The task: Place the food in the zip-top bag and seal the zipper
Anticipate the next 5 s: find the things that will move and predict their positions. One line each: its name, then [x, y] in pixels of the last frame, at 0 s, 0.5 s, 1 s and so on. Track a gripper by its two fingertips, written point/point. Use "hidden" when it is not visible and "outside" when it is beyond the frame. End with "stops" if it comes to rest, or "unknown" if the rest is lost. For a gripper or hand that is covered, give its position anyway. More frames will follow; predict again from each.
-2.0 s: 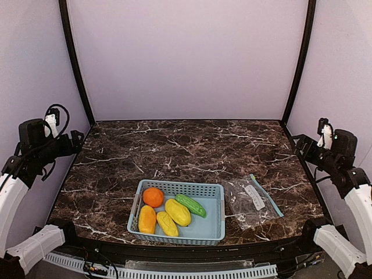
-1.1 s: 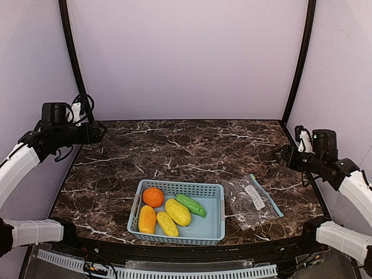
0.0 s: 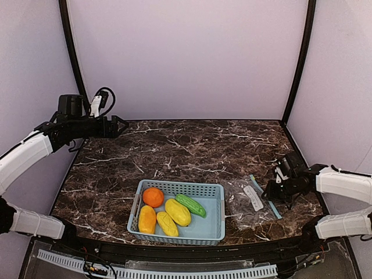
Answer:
clear zip-top bag with blue zipper: [251, 202] [245, 203] [245, 199] [240, 188] [222, 175] [193, 187] [187, 184] [188, 183] [188, 184] [187, 187] [187, 192]
left gripper: [129, 124]/[128, 126] [129, 124]/[128, 126] [132, 126]/[131, 128] [144, 128]/[143, 131] [163, 127]/[162, 130] [177, 141]/[177, 144] [182, 149]/[180, 153] [181, 151]/[180, 154] [179, 151]/[179, 153] [181, 155]/[181, 157] [183, 160]/[182, 161]
right gripper: [262, 194]/[264, 199] [249, 196]/[251, 199] [252, 195]/[253, 197] [249, 183]/[250, 185] [231, 165]/[231, 167] [200, 176]/[201, 178] [195, 172]/[195, 175] [196, 172]/[197, 175] [195, 174]/[197, 178] [197, 154]/[200, 159] [187, 156]/[189, 159]

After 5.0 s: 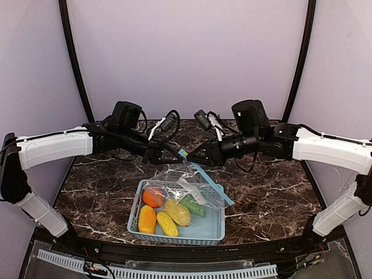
clear zip-top bag with blue zipper: [187, 192] [187, 192] [188, 193] [189, 194] [189, 194] [189, 194] [188, 192] [186, 188] [181, 181] [174, 172] [168, 165]
left gripper: [183, 160]/[183, 162] [183, 160]/[183, 162] [183, 161]/[183, 163] [184, 161]/[184, 162] [185, 160]/[184, 162] [185, 160]/[184, 162] [183, 158]/[183, 159] [180, 154]/[180, 156] [175, 147]/[175, 149] [168, 139]/[168, 141] [162, 133]/[162, 135]

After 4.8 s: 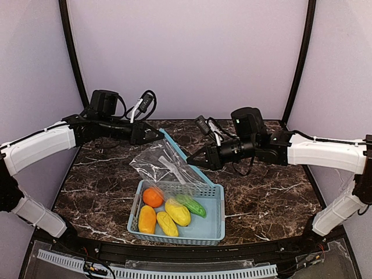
clear zip-top bag with blue zipper: [170, 167] [163, 161] [156, 155] [153, 153] [162, 145] [176, 172] [178, 179] [178, 181] [178, 180] [182, 171] [190, 156]
left gripper: [164, 135]/[164, 137] [157, 129]/[156, 130] [148, 122]/[147, 124] [144, 121]/[143, 123] [146, 116]/[146, 118] [166, 139]/[165, 141] [169, 146]/[168, 148] [170, 148]/[169, 149] [170, 148]/[169, 149] [172, 144]/[171, 146] [175, 137]/[174, 141]
right gripper: [186, 160]/[187, 162] [187, 161]/[188, 163] [189, 162]/[189, 164] [188, 160]/[189, 162] [197, 152]/[198, 155] [204, 143]/[205, 147] [196, 156]/[198, 160] [193, 161]/[195, 165] [194, 162]/[195, 165] [195, 156]/[196, 158] [197, 145]/[198, 147]

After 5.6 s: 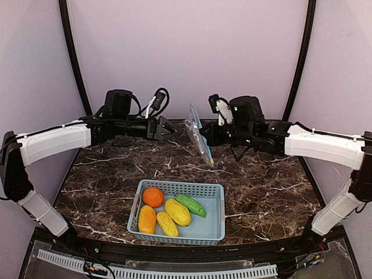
clear zip-top bag with blue zipper: [199, 137] [178, 153] [178, 153] [185, 156] [183, 156] [181, 154] [182, 156] [182, 153] [184, 154] [184, 153] [181, 150]
left gripper: [180, 128]/[177, 134] [184, 139]/[182, 144] [183, 144]/[181, 145] [175, 146]/[174, 148] [174, 147]/[173, 149] [173, 148]/[173, 149] [176, 149]/[175, 151] [176, 149]/[175, 151] [174, 150]/[174, 152] [172, 149]/[171, 151] [168, 144]/[167, 146]
right gripper: [199, 130]/[200, 133] [181, 145]/[181, 147] [180, 145]/[180, 147] [177, 148]/[177, 150] [175, 148]/[176, 151] [182, 147]/[183, 153] [176, 152]/[178, 155] [193, 146]/[194, 157] [193, 144]/[193, 155] [189, 150]/[192, 159] [185, 167]/[192, 174]

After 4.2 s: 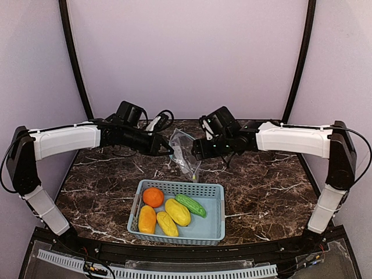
clear zip-top bag with blue zipper: [185, 154] [183, 152] [176, 145] [173, 142] [174, 142] [173, 142] [170, 142] [172, 142] [178, 147] [176, 151] [172, 151]
green cucumber: [191, 205] [191, 205] [191, 205] [191, 205] [191, 205] [191, 205] [194, 199] [191, 176] [180, 153] [174, 146] [176, 146]
left gripper: [174, 151]/[173, 153] [170, 147]/[170, 149] [166, 139]/[165, 141] [165, 137]/[164, 139] [164, 137]/[164, 139] [164, 137]/[164, 139] [163, 137]/[162, 139] [164, 138]/[164, 139] [168, 140]/[167, 142] [169, 142]/[168, 144] [169, 144]/[169, 146]
right gripper: [192, 143]/[192, 154] [187, 155]/[191, 163] [184, 190]/[194, 197] [187, 204]/[198, 213] [186, 206]/[196, 212] [186, 207]/[195, 212] [189, 201]/[197, 204] [186, 178]/[194, 178] [174, 155]/[182, 155] [169, 148]/[177, 151] [170, 150]/[178, 151]

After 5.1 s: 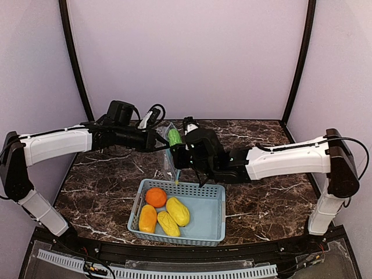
green cucumber: [177, 146] [176, 153] [171, 161] [169, 167] [171, 168] [170, 168] [173, 163] [173, 161] [175, 167] stops
left gripper: [170, 145]/[169, 146] [172, 146]/[171, 148] [172, 145]/[171, 147] [171, 144]/[171, 146] [170, 144]/[169, 145] [169, 143]/[168, 145] [163, 139]/[162, 141] [161, 138]/[160, 139] [165, 144]/[164, 146] stops
right gripper: [171, 150]/[179, 151] [171, 156]/[179, 156] [170, 154]/[176, 160] [170, 151]/[175, 161] [174, 148]/[178, 157] [180, 155]/[182, 160] [182, 147]/[183, 151] [184, 145]/[185, 149] [183, 149]/[185, 156] [180, 174]/[188, 183] [176, 201]/[187, 213]

